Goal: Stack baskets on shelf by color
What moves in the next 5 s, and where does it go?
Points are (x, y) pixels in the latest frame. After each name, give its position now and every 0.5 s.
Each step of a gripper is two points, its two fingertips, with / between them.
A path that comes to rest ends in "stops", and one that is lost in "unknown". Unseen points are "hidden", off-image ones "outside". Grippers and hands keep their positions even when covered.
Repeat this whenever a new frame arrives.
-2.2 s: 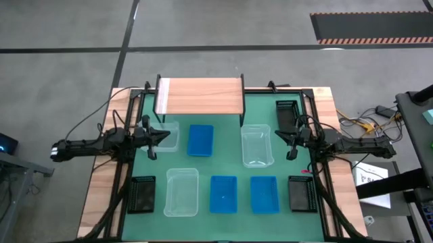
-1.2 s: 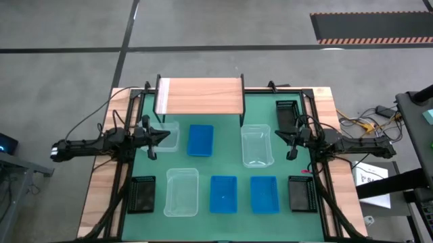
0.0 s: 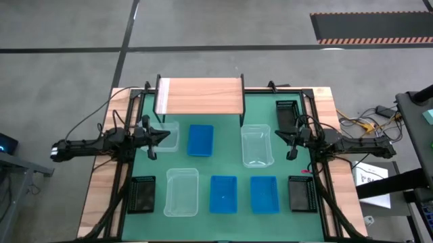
robot's left gripper: (171, 133)/(171, 133) (171, 133)/(171, 133) (171, 133)/(171, 133) (163, 126)/(163, 126) (160, 123)/(160, 123) (173, 123)/(173, 123) (187, 140)/(187, 140) (207, 167)/(207, 167) (201, 173)/(201, 173) (204, 163)/(204, 163) (207, 149)/(208, 156)
robot's right gripper: (274, 133)/(274, 133) (274, 133)/(274, 133) (274, 133)/(274, 133) (274, 132)/(274, 132) (274, 132)/(274, 132) (284, 134)/(284, 134) (283, 136)/(283, 136) (282, 136)/(282, 136) (281, 137)/(281, 137) stops

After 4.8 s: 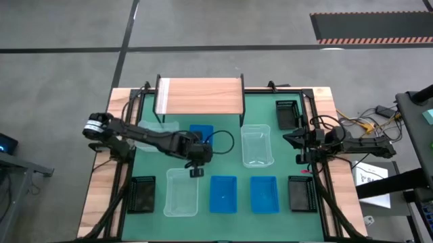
blue plastic basket: (200, 140) (200, 140) (200, 140) (206, 140) (208, 135) (182, 101) (175, 93) stops
robot's left gripper: (205, 153)/(205, 157) (206, 150)/(206, 156) (204, 150)/(205, 156) (208, 156)/(208, 156) (207, 150)/(207, 150) (185, 115)/(185, 115) (179, 106)/(179, 106) (180, 104)/(180, 104) stops

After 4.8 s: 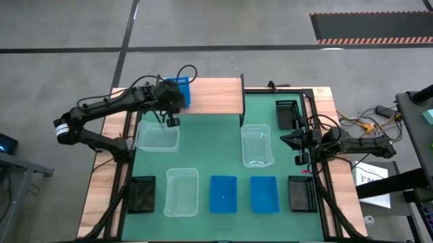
robot's left gripper: (181, 103)/(181, 104) (181, 100)/(182, 105) (193, 93)/(195, 98) (195, 95)/(196, 97) (194, 94)/(195, 95) (206, 132)/(206, 134) (199, 175)/(199, 177) (199, 178)/(199, 179) (194, 173)/(194, 174) (188, 168)/(188, 170) (188, 169)/(188, 170)
robot's right gripper: (278, 139)/(278, 139) (278, 139)/(278, 139) (282, 136)/(282, 136) (283, 135)/(283, 135) (283, 135)/(283, 135) (282, 136)/(282, 136) (284, 135)/(284, 135) (285, 136)/(285, 136) (268, 144)/(268, 144) (251, 166)/(251, 166) (242, 174)/(242, 174)

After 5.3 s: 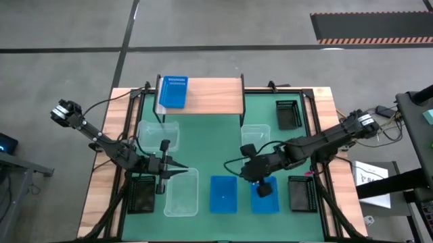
clear plastic container: (257, 146) (257, 146) (257, 146) (257, 146) (257, 146) (257, 146) (257, 146) (257, 146) (246, 151) (227, 150) (216, 124)
robot's left gripper: (188, 168)/(187, 169) (188, 167)/(187, 168) (188, 166)/(187, 168) (188, 166)/(187, 168) (187, 166)/(187, 167) (187, 166)/(187, 167) (184, 162)/(184, 164) (175, 151)/(176, 153) (174, 150)/(175, 152) (169, 142)/(169, 143) (168, 141)/(168, 143)
robot's right gripper: (238, 177)/(238, 177) (239, 178)/(237, 172) (239, 179)/(236, 171) (240, 179)/(237, 171) (249, 183)/(247, 175) (254, 180)/(253, 172) (253, 172)/(252, 164) (251, 167)/(251, 167) (246, 172)/(246, 172) (228, 174)/(227, 174) (212, 131)/(212, 131)

